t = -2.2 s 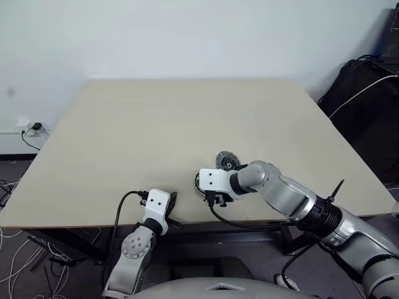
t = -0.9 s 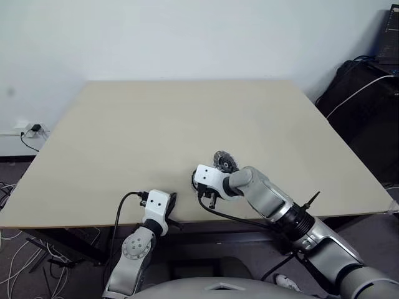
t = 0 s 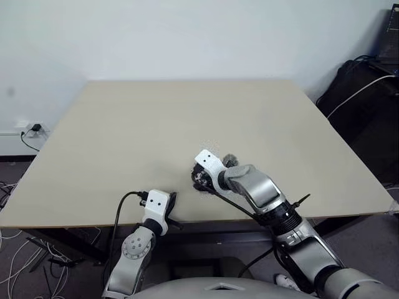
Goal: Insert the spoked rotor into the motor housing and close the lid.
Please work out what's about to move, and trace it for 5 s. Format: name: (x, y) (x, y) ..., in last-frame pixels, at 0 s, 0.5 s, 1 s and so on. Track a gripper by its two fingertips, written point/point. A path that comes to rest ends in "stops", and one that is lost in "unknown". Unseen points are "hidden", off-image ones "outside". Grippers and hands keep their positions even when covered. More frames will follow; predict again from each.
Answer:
gray hinged housing lid: (230, 168) (231, 169) (231, 169) (223, 170) (213, 172) (207, 177) stops
right gripper: (198, 181)/(208, 170) (207, 153)/(223, 141) (240, 163)/(260, 152) (227, 172)/(242, 160) (205, 177)/(216, 164) (199, 177)/(209, 166) (199, 180)/(207, 166) (199, 181)/(211, 166) (200, 182)/(214, 166) (202, 181)/(216, 167) (203, 179)/(216, 166)

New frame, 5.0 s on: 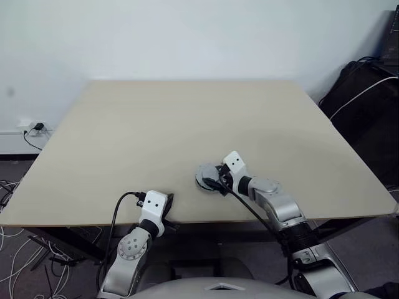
left gripper: (171, 194)/(173, 194) (171, 193)/(173, 193) (172, 180)/(174, 180) (188, 162)/(190, 163) (195, 163)/(197, 165) (199, 170)/(202, 172) (202, 174)/(205, 176) (203, 174)/(205, 176) (202, 174)/(205, 176) (201, 174)/(203, 176) (197, 173)/(200, 175)
right gripper: (203, 179)/(216, 166) (202, 181)/(215, 167) (202, 181)/(214, 166) (201, 181)/(213, 166) (202, 182)/(215, 167) (203, 184)/(218, 169) (212, 186)/(230, 172) (221, 184)/(234, 180) (213, 180)/(218, 187) stops

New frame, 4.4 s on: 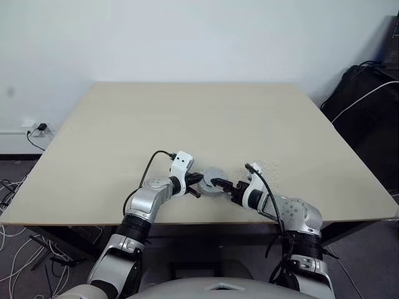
round gray motor housing: (213, 183) (210, 181) (208, 181) (208, 182) (206, 178) (204, 164) (195, 165) (188, 175) (181, 185) (181, 184) (174, 184)
gray hinged housing lid: (214, 179) (210, 178) (208, 177) (208, 179) (206, 174) (204, 160) (195, 161) (188, 172) (181, 182) (181, 180) (174, 181)
left gripper: (201, 174)/(204, 176) (198, 173)/(200, 175) (195, 173)/(198, 175) (194, 171)/(196, 172) (179, 163)/(181, 165) (169, 172)/(168, 176) (172, 172)/(172, 183) (176, 173)/(175, 183) (179, 174)/(178, 183) (179, 173)/(178, 182) (172, 174)/(172, 183)
right gripper: (210, 180)/(215, 188) (211, 180)/(216, 188) (213, 181)/(216, 188) (213, 183)/(216, 190) (212, 180)/(214, 187) (212, 166)/(213, 175) (203, 168)/(204, 176) (197, 177)/(199, 185) (191, 186)/(194, 194) (191, 184)/(194, 192) (198, 189)/(203, 197)

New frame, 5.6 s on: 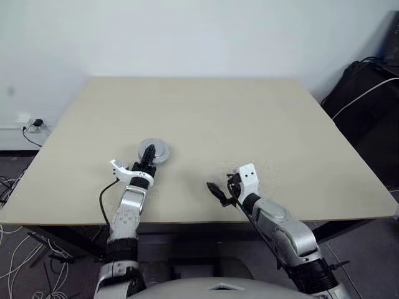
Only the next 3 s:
round gray motor housing: (154, 153) (161, 150) (161, 153) (161, 157) stops
gray hinged housing lid: (154, 150) (161, 147) (161, 151) (161, 154) stops
left gripper: (153, 144)/(153, 153) (160, 141)/(159, 150) (163, 143)/(160, 153) (148, 159)/(158, 166) (135, 174)/(160, 175) (136, 171)/(162, 172) (137, 170)/(163, 171)
right gripper: (207, 183)/(227, 174) (211, 180)/(233, 171) (211, 182)/(232, 174) (212, 183)/(233, 177) (229, 176)/(253, 175) (248, 170)/(275, 173) (244, 172)/(271, 174)

